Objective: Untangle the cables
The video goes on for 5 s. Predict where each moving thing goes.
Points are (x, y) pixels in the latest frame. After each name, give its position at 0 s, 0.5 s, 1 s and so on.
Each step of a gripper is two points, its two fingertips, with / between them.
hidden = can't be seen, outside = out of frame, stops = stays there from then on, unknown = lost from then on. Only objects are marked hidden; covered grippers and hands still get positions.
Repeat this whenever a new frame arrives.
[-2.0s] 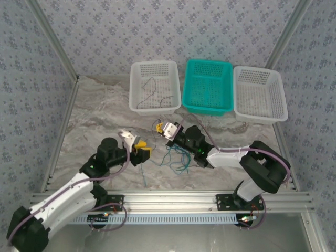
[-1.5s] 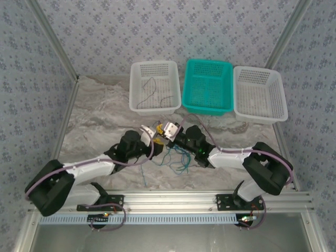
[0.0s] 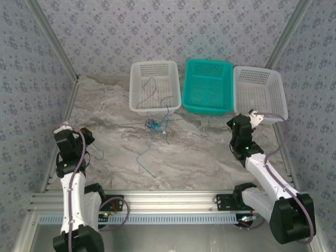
green cable: (158, 128) (158, 131) (156, 133) (153, 134) (152, 134) (157, 128) (162, 120) (161, 122) (159, 124) (160, 126) (167, 134)
light blue cable: (149, 144) (156, 144) (160, 142) (164, 140) (165, 139) (164, 131) (163, 121) (166, 127) (168, 134) (172, 140) (180, 147)
black cable: (127, 131) (125, 136) (129, 135) (135, 132) (137, 131) (134, 130) (129, 130) (126, 130) (122, 131) (122, 132) (138, 138)
dark blue cable: (169, 121) (172, 126) (169, 127) (163, 125) (162, 120) (168, 111) (177, 104) (175, 111) (173, 117) (173, 123) (175, 123)
green cable: (154, 126) (157, 130) (157, 132) (155, 134) (155, 135) (158, 128) (162, 120) (161, 122) (160, 124) (161, 127) (169, 135)
robot's left gripper: (86, 130)/(86, 130) (77, 135)/(77, 135) (76, 140)/(76, 140) (98, 126)/(98, 126) (117, 116)/(117, 116) (121, 133)/(121, 133) (80, 143)/(80, 142) (78, 137)/(78, 137) (70, 134)/(70, 133) (81, 125)/(81, 125) (114, 120)/(119, 119)
robot's right gripper: (242, 116)/(242, 116) (259, 128)/(260, 128) (271, 135)/(271, 135) (229, 98)/(229, 98) (199, 100)/(200, 100) (202, 46)/(203, 46) (272, 48)/(272, 48) (278, 100)/(278, 100) (273, 118)/(273, 118) (263, 91)/(263, 92) (209, 84)/(209, 84)

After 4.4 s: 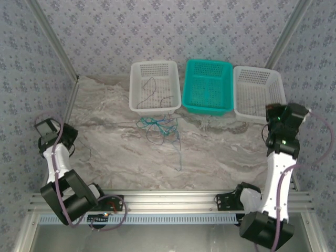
green cable: (158, 125) (166, 132) (171, 137) (173, 137) (171, 130) (169, 130) (168, 133) (169, 131) (170, 129) (169, 129) (163, 124)
light blue cable: (170, 139) (178, 145) (183, 150) (183, 150) (182, 145) (181, 145) (181, 146) (181, 145) (180, 143) (180, 142) (182, 133)
black cable: (119, 131) (134, 137) (144, 140) (144, 140) (141, 139) (138, 139) (137, 139) (138, 139) (140, 140) (141, 140) (144, 139)
dark blue cable: (172, 123) (174, 123) (173, 122) (171, 119) (168, 119) (165, 123) (165, 126) (165, 126) (168, 124) (169, 123) (173, 118)
green cable: (159, 125) (168, 134) (173, 139) (173, 139) (171, 131) (170, 132) (170, 135) (171, 133) (171, 131) (172, 130) (173, 124)
robot's left gripper: (74, 132)/(74, 131) (119, 117)/(120, 117) (111, 117)/(123, 117) (165, 107)/(179, 119) (170, 96)/(170, 96) (167, 99)/(168, 99) (168, 99)/(168, 99) (167, 95)/(170, 96) (144, 115)/(153, 114) (158, 120)/(166, 114) (149, 117)/(149, 117)
robot's right gripper: (272, 106)/(272, 106) (212, 82)/(212, 82) (194, 79)/(194, 79) (178, 76)/(178, 76) (208, 79)/(211, 80) (192, 103)/(201, 102) (163, 122)/(170, 113) (161, 110)/(161, 109) (164, 105)/(165, 105) (162, 106)/(163, 106) (174, 99)/(174, 99)

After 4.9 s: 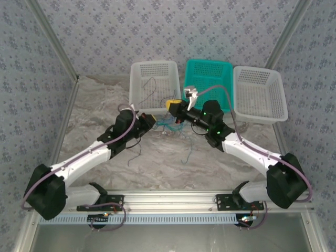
green cable: (166, 125) (153, 120) (150, 131) (160, 140) (164, 142) (161, 145) (154, 151) (139, 156) (123, 160) (151, 125) (183, 93)
light blue cable: (182, 137) (182, 118) (188, 133) (185, 135) (191, 137) (193, 136) (190, 135) (194, 139) (202, 145) (202, 150) (201, 151)
black cable: (143, 139) (145, 140) (144, 143) (145, 149) (146, 150) (146, 150) (146, 150) (159, 141) (174, 131) stops
dark blue cable: (172, 119) (179, 115) (179, 127) (177, 131) (182, 133) (183, 131) (181, 130) (190, 130) (203, 130) (200, 133) (197, 133)
green cable: (172, 126) (177, 116) (179, 130) (177, 134) (182, 135) (181, 133) (177, 131) (190, 131) (207, 130) (203, 135) (201, 138)
robot's left gripper: (154, 118)/(154, 118) (127, 122)/(127, 121) (121, 127)/(127, 123) (152, 141)/(163, 145) (162, 129)/(174, 139) (175, 133)/(175, 133) (166, 131)/(166, 131) (127, 133)/(127, 133) (127, 136)/(127, 136) (144, 117)/(144, 117) (196, 60)/(196, 61)
robot's right gripper: (167, 102)/(167, 102) (201, 102)/(201, 102) (188, 107)/(188, 107) (178, 114)/(178, 114) (175, 115)/(175, 115) (174, 114)/(174, 114) (198, 118)/(198, 118) (219, 118)/(219, 118) (215, 120)/(215, 121) (207, 128)/(207, 128) (216, 140)/(216, 140)

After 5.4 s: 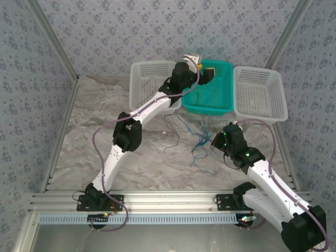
light blue cable: (202, 151) (202, 151) (201, 148) (196, 145) (195, 147) (197, 143) (203, 129) (226, 129) (201, 142) (193, 142) (190, 141)
black cable: (174, 131) (174, 131) (174, 131) (174, 133) (172, 136) (172, 136) (174, 134) (192, 129) (195, 135) stops
dark blue cable: (197, 133) (197, 133) (195, 129) (193, 129) (191, 131) (194, 129) (196, 122) (221, 126) (201, 133) (191, 133) (188, 133)
green cable: (203, 137) (203, 137) (200, 131) (194, 130) (192, 131) (194, 129) (197, 123) (225, 126) (200, 135) (192, 136) (189, 137)
robot's left gripper: (201, 66)/(213, 69) (166, 83)/(181, 87) (166, 130)/(179, 131) (175, 124)/(187, 131) (184, 123)/(188, 126) (185, 125)/(185, 126) (169, 120)/(169, 120) (126, 127)/(126, 127) (152, 132)/(160, 136) (168, 126)/(179, 136) (182, 123)/(187, 135)
robot's right gripper: (217, 138)/(217, 138) (212, 128)/(212, 128) (201, 110)/(201, 110) (193, 109)/(193, 109) (191, 110)/(191, 110) (191, 110)/(191, 110) (216, 111)/(216, 111) (235, 111)/(235, 112) (205, 113)/(205, 113) (187, 114)/(187, 114) (182, 113)/(182, 113)

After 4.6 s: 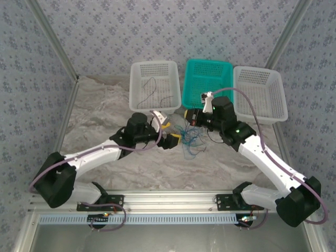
light blue cable: (191, 142) (190, 140) (189, 139) (183, 144) (164, 147) (158, 149) (158, 151) (159, 153) (162, 150) (163, 147) (160, 144)
black cable: (193, 136) (194, 134) (195, 131) (197, 131) (198, 135) (190, 135) stops
dark blue cable: (190, 133) (188, 132) (186, 132) (180, 135) (166, 137) (162, 137) (161, 139) (161, 140) (159, 136) (158, 133) (157, 132)
green cable: (190, 137) (189, 137) (187, 137) (181, 139) (163, 141) (156, 143) (156, 146) (158, 148) (160, 144) (160, 140) (158, 135)
robot's left gripper: (170, 125)/(180, 137) (183, 127)/(186, 134) (182, 132)/(183, 133) (181, 133)/(181, 134) (158, 136)/(158, 136) (155, 135)/(155, 135) (159, 139)/(159, 140) (160, 140)/(161, 141) (149, 133)/(153, 139) (144, 143)/(150, 148) (150, 138)/(151, 138)
robot's right gripper: (185, 113)/(186, 113) (183, 114)/(183, 114) (199, 112)/(199, 112) (217, 127)/(217, 127) (231, 131)/(231, 131) (202, 125)/(218, 129) (167, 145)/(173, 133) (163, 141)/(163, 141) (164, 134)/(164, 134) (163, 134)/(163, 133) (162, 132)/(162, 132)

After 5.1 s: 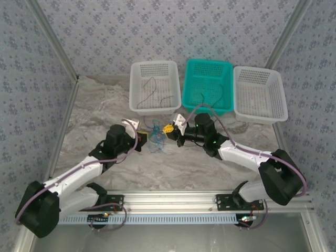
light blue cable: (156, 141) (139, 140) (139, 141) (141, 144) (143, 148) (146, 146) (140, 148) (144, 148) (144, 149) (144, 149) (138, 147)
black cable: (189, 134) (152, 138) (149, 132) (147, 130) (146, 132) (146, 134) (136, 132) (142, 130) (149, 130) (157, 131) (157, 133)
dark blue cable: (156, 130) (131, 133) (139, 128) (143, 125) (144, 125) (144, 126) (143, 123) (156, 125) (153, 125) (148, 125) (138, 111)
green cable: (156, 132) (121, 129) (129, 126) (136, 124) (139, 124) (141, 124) (159, 129) (188, 136) (197, 139) (209, 138) (207, 142)
robot's left gripper: (147, 134)/(147, 134) (118, 127)/(118, 127) (124, 126)/(125, 126) (141, 125)/(141, 125) (143, 125)/(143, 125) (135, 127)/(136, 127) (124, 126)/(124, 125) (109, 114)/(110, 114) (85, 111)/(86, 111) (63, 111)/(63, 110) (48, 114)/(49, 113)
robot's right gripper: (164, 130)/(164, 130) (181, 124)/(182, 124) (163, 129)/(169, 122) (142, 137)/(148, 128) (137, 140)/(142, 133) (146, 133)/(146, 133) (170, 129)/(170, 129) (202, 141)/(202, 141) (214, 145)/(214, 146) (228, 146)/(228, 146) (248, 154)/(248, 154)

